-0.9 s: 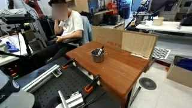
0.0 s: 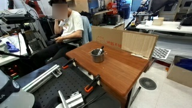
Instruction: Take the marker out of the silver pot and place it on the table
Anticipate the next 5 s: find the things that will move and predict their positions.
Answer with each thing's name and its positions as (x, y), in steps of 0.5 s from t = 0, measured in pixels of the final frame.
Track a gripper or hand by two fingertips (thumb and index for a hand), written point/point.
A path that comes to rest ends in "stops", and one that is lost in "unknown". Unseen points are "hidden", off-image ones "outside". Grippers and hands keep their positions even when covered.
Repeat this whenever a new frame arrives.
human hand on the right: (60, 18)/(62, 17) (61, 18)/(63, 17) (62, 18)/(64, 18) (62, 18)/(65, 19) stops
gripper: outside outside/(61, 7) (97, 14)/(84, 21) (105, 29)/(92, 31) (105, 36)/(93, 35) (108, 43)/(96, 41) (108, 46)/(96, 45) (107, 49)/(96, 47) (106, 50)/(98, 49) (104, 50)/(101, 50) (105, 49)/(102, 48)

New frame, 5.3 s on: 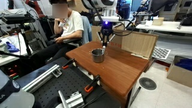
black and white marker: (104, 49) (106, 40) (109, 46) (111, 56) (115, 60) (120, 62) (121, 64) (121, 65) stops
gripper: (106, 46)/(104, 46) (109, 35)/(106, 35) (111, 34)/(108, 34) (115, 50)/(112, 49) (120, 58)/(118, 57) (125, 58)/(122, 57) (127, 61)/(124, 60) (127, 63)/(122, 62) (131, 62)/(120, 58) (132, 55)/(120, 52) (131, 41)/(118, 39)

